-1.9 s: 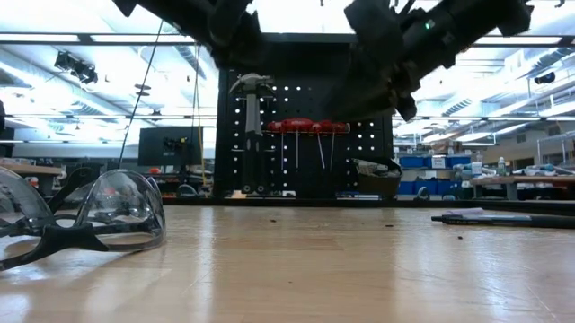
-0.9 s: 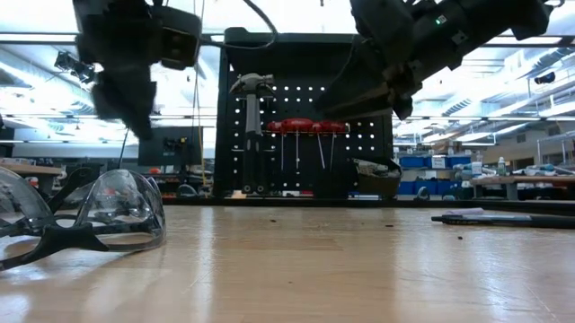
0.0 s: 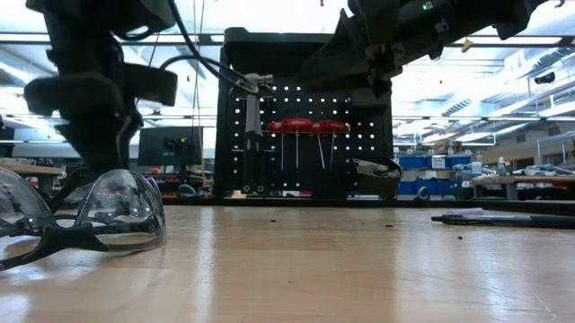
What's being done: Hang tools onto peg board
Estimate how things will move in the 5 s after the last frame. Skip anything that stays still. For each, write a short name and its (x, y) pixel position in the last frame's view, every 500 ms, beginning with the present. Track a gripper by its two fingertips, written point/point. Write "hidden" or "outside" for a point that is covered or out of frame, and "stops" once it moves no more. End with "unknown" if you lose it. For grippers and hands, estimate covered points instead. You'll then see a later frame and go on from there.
clear safety glasses: (117, 196) (146, 196) (181, 196) (181, 196) (180, 196) (187, 187) (200, 163) (200, 138) (201, 112) (207, 100) (221, 109)
robot's left gripper: (122, 185)/(113, 189) (164, 196)/(156, 206) (184, 143)/(180, 155) (201, 166)/(204, 168) (183, 184)/(187, 187) (180, 202)/(179, 203) (202, 151)/(202, 151) (213, 76)/(211, 74) (199, 33)/(196, 29) (190, 101)/(187, 97) (204, 76)/(201, 71)
robot's right gripper: (299, 79)/(306, 89) (299, 77)/(305, 88) (300, 81)/(307, 91) (302, 78)/(308, 89) (301, 78)/(307, 88) (302, 78)/(308, 89) (338, 73)/(343, 80) (306, 82)/(312, 90) (272, 52)/(276, 61) (289, 105)/(288, 104) (286, 88)/(283, 88)

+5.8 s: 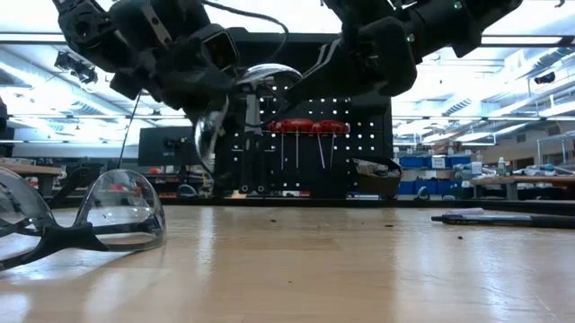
clear safety glasses: (244, 123) (297, 146) (299, 128) (291, 92) (296, 76) (301, 65) (292, 53) (285, 45) (285, 54) (285, 67) (287, 81)
robot's left gripper: (241, 107)/(234, 92) (250, 140)/(242, 122) (261, 127)/(261, 113) (264, 126)/(263, 105) (278, 97)/(276, 77) (281, 83)/(278, 68) (284, 79)/(275, 48) (300, 72)/(292, 41) (300, 74)/(296, 58) (296, 86)/(292, 73) (286, 97)/(281, 85)
robot's right gripper: (289, 94)/(287, 94) (294, 109)/(294, 109) (287, 91)/(288, 92) (289, 49)/(290, 50) (284, 28)/(285, 30) (280, 16)/(281, 19) (274, 1)/(274, 4) outside outside/(273, 1) (288, 14)/(287, 18) (311, 21)/(310, 29)

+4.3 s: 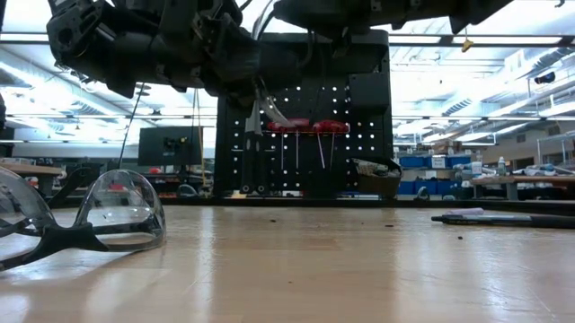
clear safety glasses: (286, 62) (284, 74) (292, 93) (291, 74) (289, 55) (284, 48) (287, 53) (289, 59) (290, 71) (291, 87) (290, 88)
robot's left gripper: (299, 79)/(295, 65) (290, 85)/(285, 72) (286, 96)/(282, 84) (285, 70)/(283, 57) (288, 50)/(289, 35) (289, 40)/(289, 24) (286, 52)/(289, 37) (286, 56)/(289, 42) (286, 56)/(289, 41) (287, 50)/(289, 35) (289, 36)/(285, 17)
robot's right gripper: (278, 6)/(278, 10) (303, 20)/(302, 25) (330, 20)/(327, 32) (369, 95)/(371, 103) (342, 93)/(353, 101) (318, 45)/(324, 59) (325, 39)/(332, 50) (307, 56)/(317, 60) (361, 73)/(369, 71) (397, 90)/(404, 88) (365, 95)/(371, 96)

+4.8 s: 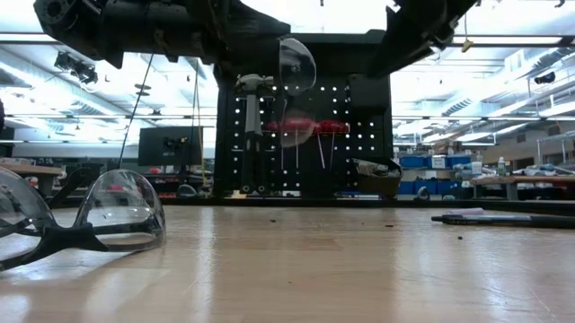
clear safety glasses: (293, 92) (307, 104) (393, 186) (411, 202) (410, 201) (404, 187) (376, 137) (362, 112) (359, 107) (356, 104) (333, 68)
robot's left gripper: (288, 45)/(288, 29) (287, 29)/(283, 11) (278, 75)/(275, 62) (283, 93)/(283, 79) (286, 91)/(285, 82) (284, 95)/(280, 98) (313, 92)/(305, 118) (341, 94)/(337, 131) (338, 105)/(337, 116) (338, 102)/(338, 112) (320, 75)/(324, 78)
robot's right gripper: (369, 77)/(375, 79) (337, 78)/(343, 79) (349, 97)/(352, 95) (414, 147)/(406, 145) (426, 188)/(419, 190) (432, 196)/(431, 196) (380, 110)/(379, 114) (362, 79)/(361, 86) (356, 72)/(356, 83) (347, 36)/(346, 57) (399, 72)/(405, 80)

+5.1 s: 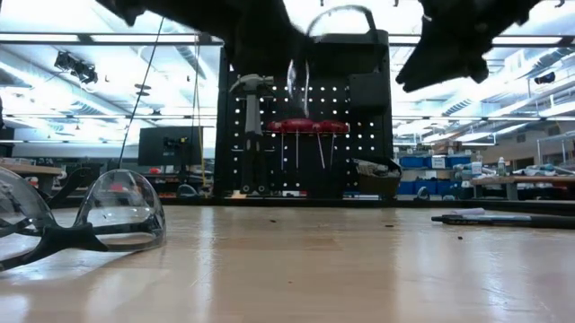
clear safety glasses: (328, 59) (326, 44) (323, 30) (320, 20) (303, 36) (247, 75) (200, 123) (206, 128) (212, 134) (217, 142) (223, 152)
robot's left gripper: (319, 55)/(323, 55) (321, 19)/(327, 13) (326, 6)/outside (322, 18)/(328, 12) (304, 26)/(309, 22) (241, 74)/(247, 73) (201, 116)/(208, 115) (199, 118)/(205, 118) (212, 127)/(218, 127) (223, 145)/(229, 146) (224, 147)/(231, 149)
robot's right gripper: (398, 83)/(405, 91) (361, 84)/(371, 88) (331, 51)/(341, 57) (352, 35)/(361, 37) (395, 27)/(406, 26) (354, 87)/(362, 91) (335, 107)/(341, 110) (334, 104)/(339, 107) (333, 99)/(338, 103) stops

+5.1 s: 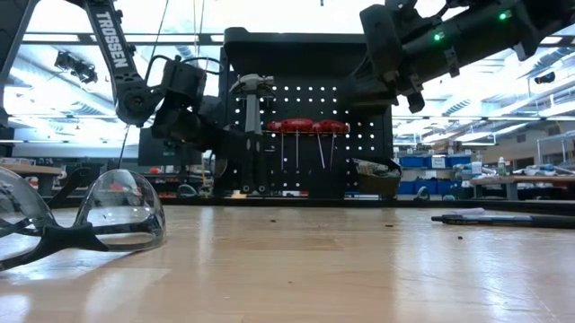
clear safety glasses: (224, 153) (225, 157) (226, 161) (227, 166) (229, 171) (230, 176) stops
robot's left gripper: (224, 146)/(230, 148) (226, 150)/(232, 152) (229, 154)/(237, 157) (224, 163)/(238, 169) (221, 160)/(235, 165) (201, 165)/(209, 159) (110, 176)/(107, 150) (31, 177)/(29, 142) outside outside (19, 216)/outside

